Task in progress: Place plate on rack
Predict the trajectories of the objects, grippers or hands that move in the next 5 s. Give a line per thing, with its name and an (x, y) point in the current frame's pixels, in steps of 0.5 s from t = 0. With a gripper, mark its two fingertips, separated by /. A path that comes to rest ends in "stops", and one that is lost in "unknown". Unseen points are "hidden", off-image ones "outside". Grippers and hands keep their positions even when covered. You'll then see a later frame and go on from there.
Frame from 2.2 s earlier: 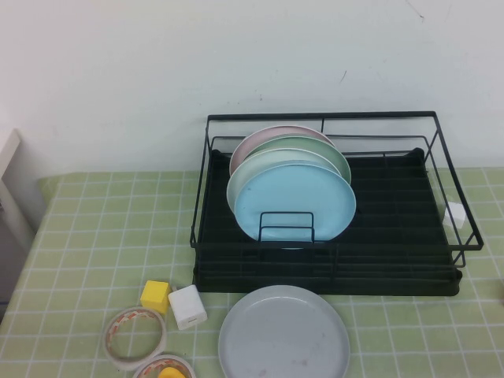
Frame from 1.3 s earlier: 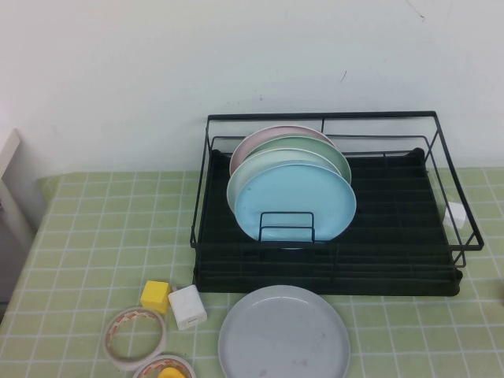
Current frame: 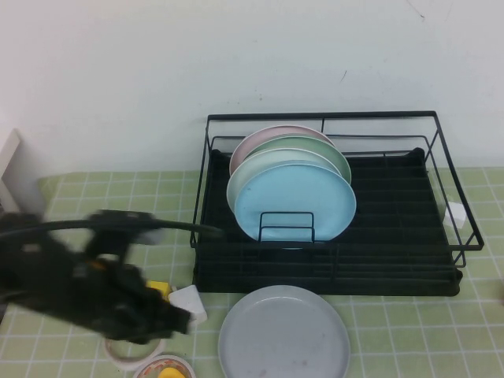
grey plate: (284, 339) (284, 339) (284, 339) (288, 345) (292, 350) (328, 320) (371, 282) (382, 292) (379, 290) (376, 263) (370, 171)
robot's left gripper: (168, 326)/(169, 327) (205, 341)/(235, 346) (214, 349)/(243, 347) (228, 353)/(231, 353) (231, 356)/(232, 356) (260, 296)/(261, 296) (275, 262)/(275, 262) (284, 272)/(285, 272) (283, 272)/(284, 272) (253, 255)/(285, 265) (143, 163)/(153, 164)
robot's right gripper: outside outside outside outside outside outside outside (482, 306)/(502, 286) (431, 282)/(435, 274) (421, 238)/(424, 232) (417, 127)/(421, 120)

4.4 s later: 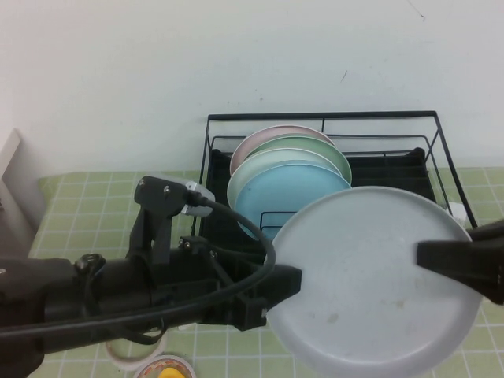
grey plate: (375, 283) (381, 181) (328, 128) (313, 168) (301, 203) (299, 216) (297, 229) (283, 230) (283, 230) (282, 226) (283, 222)
robot's left gripper: (265, 263)/(293, 274) (164, 176)/(183, 179) (38, 244)/(39, 244) outside outside outside (153, 371)/(154, 371) (105, 334)/(105, 334) (130, 350)/(130, 350) (128, 348)/(128, 348) (38, 314)/(38, 314)
robot's right gripper: (419, 253)/(421, 247) (421, 150)/(425, 143) (356, 101)/(359, 92) (326, 152)/(328, 144) (319, 168)/(321, 160) (316, 141)/(330, 114) (337, 45)/(357, 14) (420, 72)/(420, 71) (379, 239)/(379, 239) (309, 241)/(309, 240) (299, 185)/(299, 185)

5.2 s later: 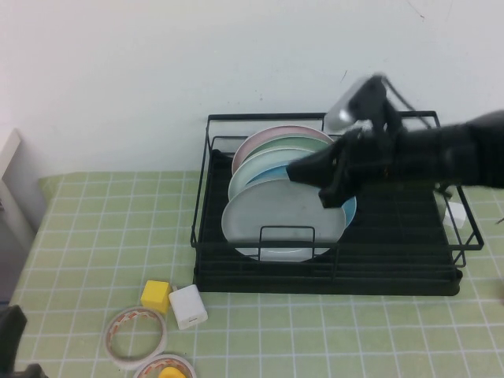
robot's left gripper: (20, 312)/(20, 312) outside outside outside outside outside outside outside outside outside outside
robot's right gripper: (291, 170)/(291, 170) (408, 118)/(408, 118) outside outside outside outside outside outside stops

